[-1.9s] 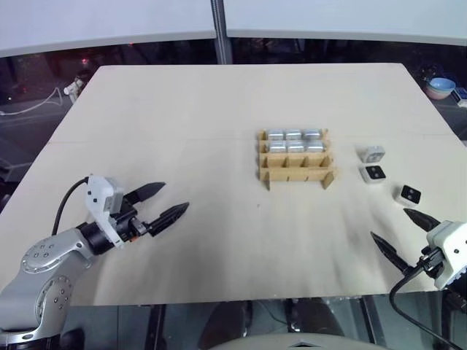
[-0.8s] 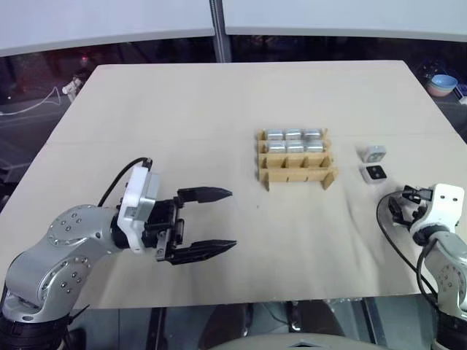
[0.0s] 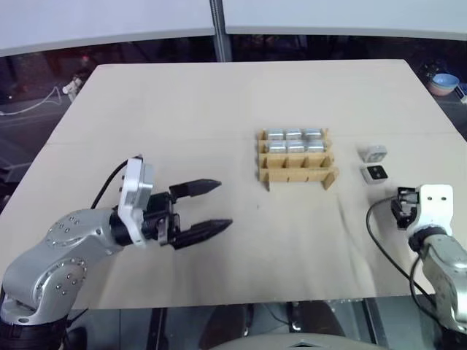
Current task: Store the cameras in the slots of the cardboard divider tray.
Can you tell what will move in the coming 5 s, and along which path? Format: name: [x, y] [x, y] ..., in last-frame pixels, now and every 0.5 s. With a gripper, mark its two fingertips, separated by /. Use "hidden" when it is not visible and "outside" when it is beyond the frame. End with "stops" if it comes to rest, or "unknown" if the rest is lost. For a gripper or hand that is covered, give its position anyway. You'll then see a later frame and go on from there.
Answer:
small silver camera with black face: [407, 197] [294, 179] [286, 182] [283, 178] [282, 167] [280, 160] [277, 158] [274, 156] [274, 157] [275, 161] [279, 162]
left gripper: [222, 183]/[233, 221] [276, 183]/[281, 182] [283, 180]/[290, 179] [282, 176]/[288, 174] [283, 164]/[286, 167] [281, 155]/[284, 162] [279, 153]/[281, 160] [277, 152]/[279, 158] [276, 152]/[277, 159] [282, 114]/[285, 138] [281, 126]/[283, 158]
right gripper: [396, 201]/[403, 190] [283, 192]/[298, 163] [277, 195]/[290, 165] [277, 197]/[295, 157] [304, 204]/[331, 164] [323, 211]/[358, 176] [326, 213]/[361, 180] [330, 216]/[365, 183] [332, 207]/[366, 173] [341, 197]/[376, 170] [342, 204]/[376, 178]

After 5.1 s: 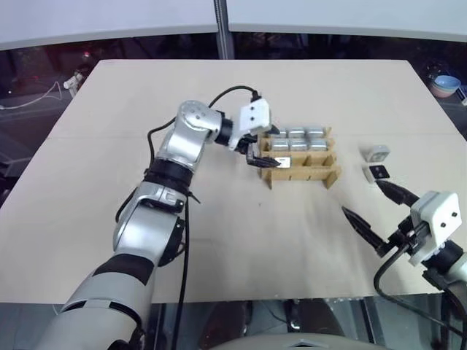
small silver camera with black face: [377, 174] [374, 173] [373, 172] [371, 171] [367, 170] [370, 171] [361, 173] [304, 181] [295, 178] [295, 157] [300, 148]
small silver-grey camera: [377, 154] [374, 152] [373, 152] [371, 151] [367, 150] [369, 151] [372, 152] [371, 152] [372, 152] [378, 154] [377, 153]
left gripper: [280, 132]/[282, 164] [282, 150]/[282, 168] [279, 151]/[279, 161] [285, 125]/[288, 146] [261, 141]/[268, 169] [248, 159]/[257, 195] [249, 167]/[259, 200] [287, 164]/[296, 162] [293, 176]/[300, 174] [294, 155]/[299, 155] [301, 143]/[304, 150]
right gripper: [341, 206]/[375, 180] [340, 210]/[377, 183] [339, 205]/[376, 179] [339, 202]/[377, 178] [362, 183]/[394, 172] [362, 178]/[383, 167] [353, 178]/[367, 165] [298, 194]/[309, 166] [290, 192]/[301, 162] [300, 200]/[328, 161] [345, 204]/[383, 175]

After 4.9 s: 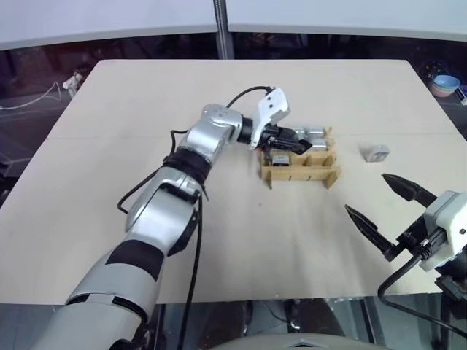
small silver camera with black face: [301, 147] [299, 153] [296, 157] [298, 160] [298, 160] [298, 160] [296, 160] stops
left gripper: [301, 141]/[305, 149] [300, 148]/[302, 155] [297, 152]/[298, 160] [296, 139]/[296, 165] [277, 134]/[283, 161] [258, 136]/[269, 166] [249, 152]/[263, 187] [246, 154]/[262, 189] [247, 155]/[263, 190] [245, 158]/[262, 192] [244, 165]/[259, 203]
right gripper: [344, 204]/[382, 174] [348, 206]/[386, 177] [343, 206]/[382, 177] [341, 209]/[379, 181] [354, 183]/[388, 160] [363, 156]/[395, 141] [363, 152]/[390, 139] [358, 152]/[386, 140] [359, 158]/[383, 144] [379, 160]/[398, 146] [369, 159]/[386, 143]

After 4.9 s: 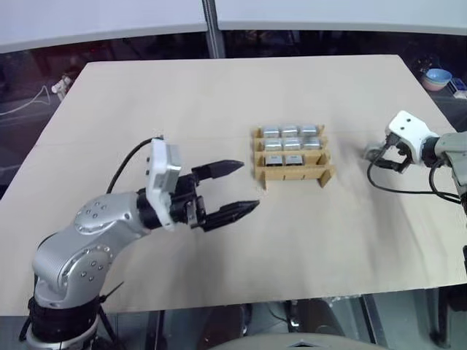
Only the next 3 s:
small silver-grey camera: [374, 152] [374, 150] [373, 149] [335, 150] [316, 151] [320, 155] [317, 157]
left gripper: [244, 164]/[260, 202] [242, 167]/[257, 207] [239, 169]/[255, 210] [238, 171]/[254, 211] [238, 174]/[254, 214] stops
right gripper: [370, 160]/[387, 143] [366, 155]/[383, 143] [363, 152]/[379, 144] [332, 156]/[342, 144] [318, 158]/[323, 144] [321, 161]/[326, 147] [320, 163]/[323, 149]

